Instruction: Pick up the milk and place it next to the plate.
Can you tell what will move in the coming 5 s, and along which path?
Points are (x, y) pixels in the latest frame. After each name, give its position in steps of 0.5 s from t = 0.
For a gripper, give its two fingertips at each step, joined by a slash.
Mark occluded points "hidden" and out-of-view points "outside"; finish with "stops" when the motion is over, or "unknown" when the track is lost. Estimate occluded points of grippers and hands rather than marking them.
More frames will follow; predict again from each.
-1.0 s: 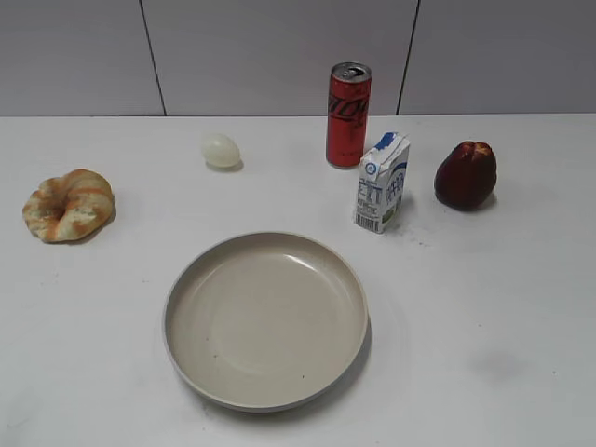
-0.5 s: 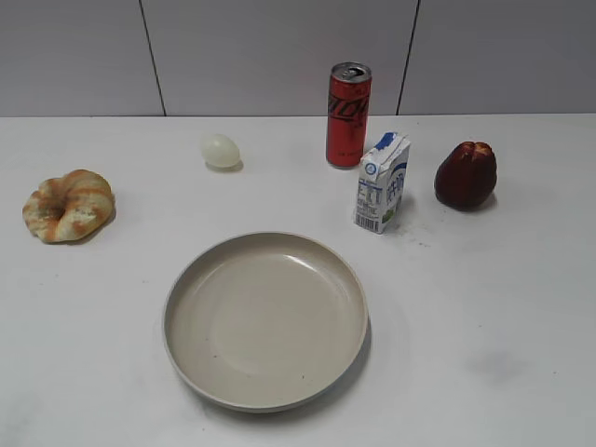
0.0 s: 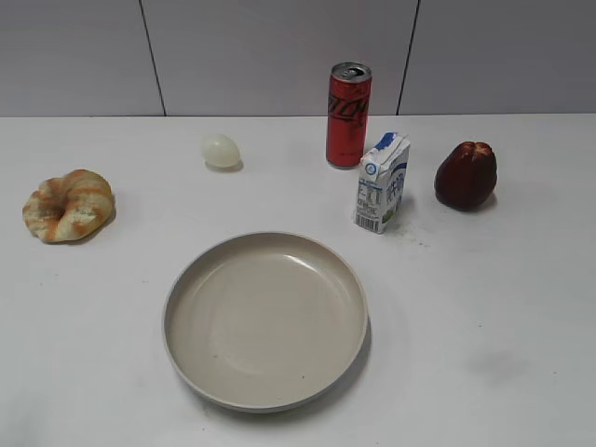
white and blue milk carton: (382, 183) (382, 183) (382, 183) (382, 183) (382, 183) (381, 182) (380, 179) (374, 159) (330, 144) (237, 177) (143, 210)
robot's left gripper: outside outside/(43, 64) (278, 59)/(327, 69) (356, 119)/(402, 133) (365, 136)/(409, 148) (363, 174)/(402, 186) (369, 180)/(392, 187) (369, 160)/(390, 167) (327, 98)/(350, 108) (152, 23)/(179, 32) (32, 178)/(63, 185)

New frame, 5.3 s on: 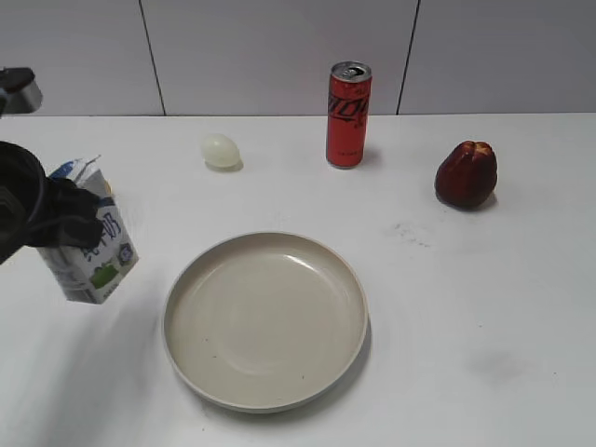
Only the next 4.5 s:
white and blue milk carton: (84, 231) (99, 245) (114, 259) (129, 273) stops
robot's left gripper: (64, 238)/(94, 240) (106, 267)/(133, 268) (103, 272)/(148, 271) (83, 214)/(142, 211) outside outside stops

